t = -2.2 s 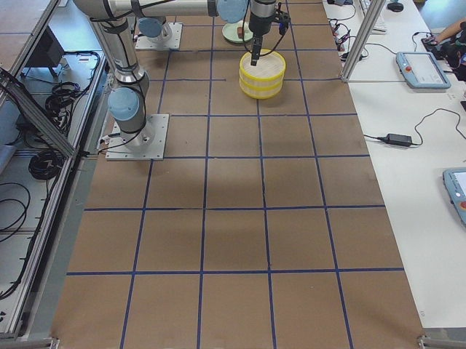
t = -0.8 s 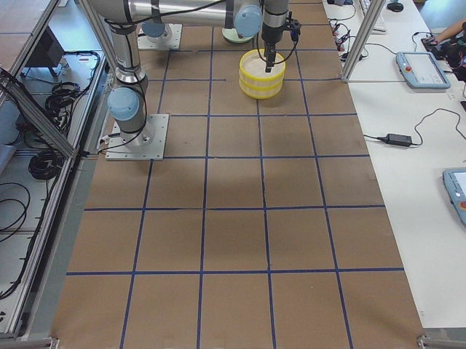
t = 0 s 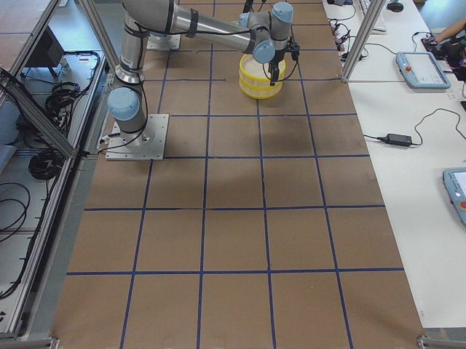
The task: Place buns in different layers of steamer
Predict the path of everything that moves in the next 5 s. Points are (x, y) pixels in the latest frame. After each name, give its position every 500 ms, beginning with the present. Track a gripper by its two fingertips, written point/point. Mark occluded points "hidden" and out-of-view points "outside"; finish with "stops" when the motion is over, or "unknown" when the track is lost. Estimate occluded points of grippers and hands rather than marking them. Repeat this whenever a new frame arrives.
yellow steamer layer with white liner: (262, 68) (264, 67) (267, 70) (270, 81) (273, 91) (274, 93) (274, 93) (274, 93) (275, 89) (277, 81) (279, 72)
robot's left gripper: (247, 11)/(243, 19) (245, 15)/(242, 23) (244, 17)/(241, 24) (243, 21)/(241, 25) (248, 17)/(248, 18) (258, 14)/(258, 15) (267, 40)/(267, 40) (268, 54)/(269, 56) (267, 49)/(268, 57) (261, 35)/(258, 47) (245, 22)/(241, 33)
robot's right gripper: (270, 73)/(271, 86) (267, 78)/(267, 83) (265, 76)/(265, 77) (270, 84)/(270, 86) (277, 104)/(278, 106) (278, 106)/(278, 107) (277, 106)/(278, 107) (277, 106)/(278, 107) (277, 105)/(277, 107) (278, 101)/(278, 102) (276, 86)/(276, 87)

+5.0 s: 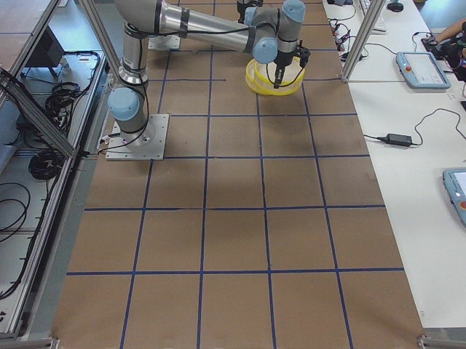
yellow steamer layer with white liner: (280, 72) (275, 66) (272, 64) (270, 64) stops
brown bun: hidden hidden hidden hidden hidden hidden hidden hidden (268, 38) (275, 52) (277, 55)
robot's left gripper: (244, 22)/(240, 33) (237, 21)/(233, 31) (238, 26)/(234, 34) (237, 30)/(236, 33) (237, 35)/(237, 35) (239, 35)/(239, 35) (246, 25)/(246, 25) (253, 20)/(253, 21) (262, 38)/(262, 39) (264, 47)/(265, 50) (266, 35)/(266, 41)
robot's right gripper: (276, 85)/(276, 87) (270, 76)/(270, 77) (268, 73)/(267, 74) (266, 74)/(266, 76) (264, 76)/(264, 77) (263, 77)/(262, 78) (266, 71)/(264, 80) (271, 54)/(269, 67) (254, 39)/(254, 53) (256, 46)/(256, 60) (256, 47)/(256, 61)

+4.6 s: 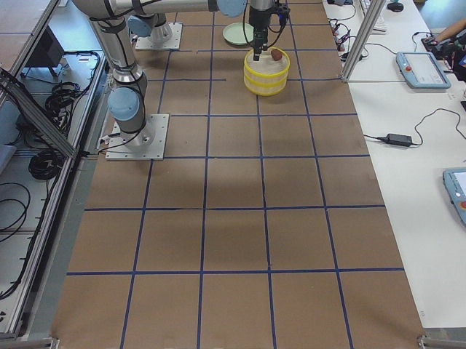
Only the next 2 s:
robot's left gripper: (264, 46)/(265, 50) (266, 30)/(266, 37) (260, 6)/(259, 15) outside/(248, 2) outside/(244, 2)

